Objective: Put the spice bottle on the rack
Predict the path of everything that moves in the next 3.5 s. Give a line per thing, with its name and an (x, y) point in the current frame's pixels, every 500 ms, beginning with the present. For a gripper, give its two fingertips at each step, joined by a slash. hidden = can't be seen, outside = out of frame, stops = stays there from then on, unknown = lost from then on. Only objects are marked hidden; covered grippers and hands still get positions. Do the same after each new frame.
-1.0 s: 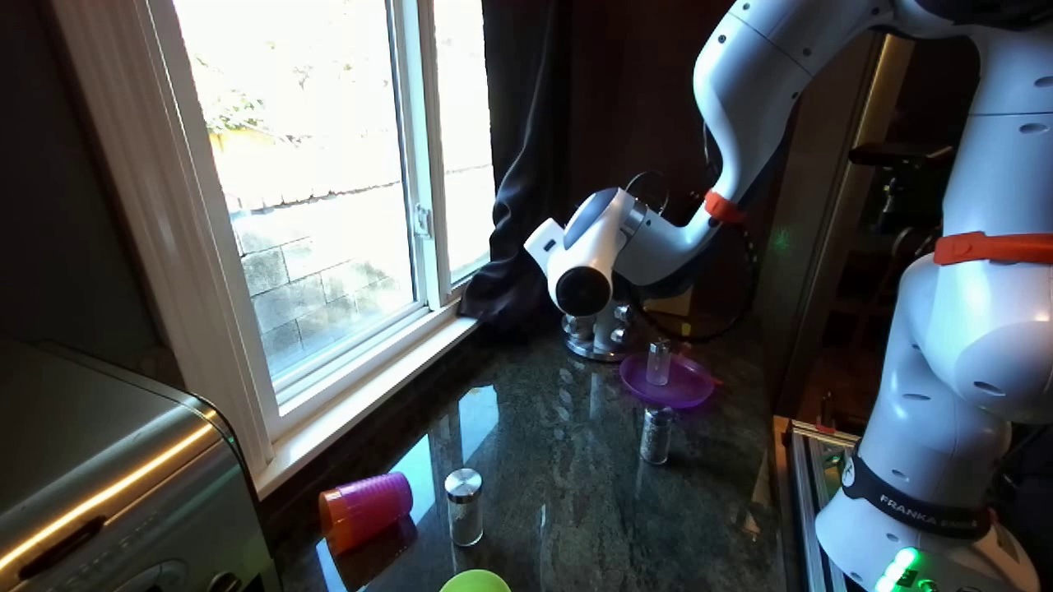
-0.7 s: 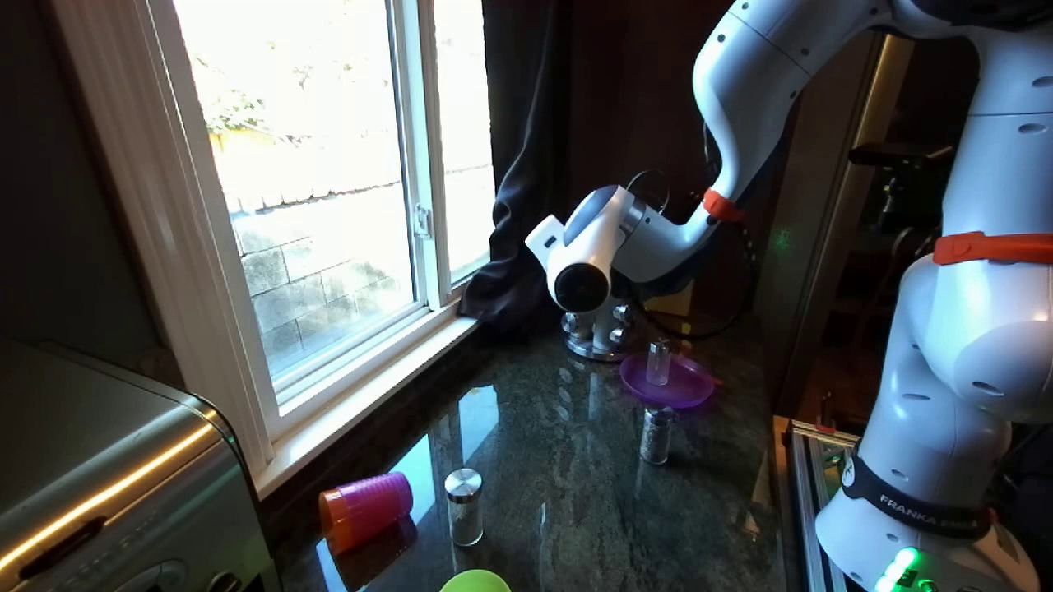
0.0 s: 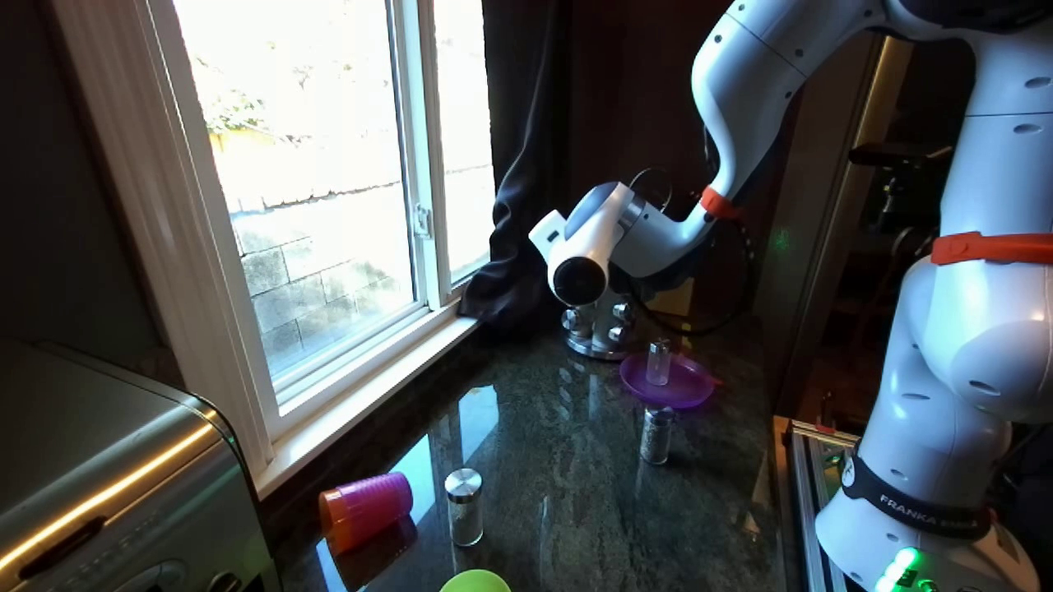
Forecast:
gripper: (573, 242)/(573, 242) (574, 239)/(574, 239) (575, 238)/(575, 239) (569, 245)/(569, 245) (580, 258)/(580, 258) (592, 262)/(592, 263) (613, 262)/(615, 270) (606, 240)/(609, 267)

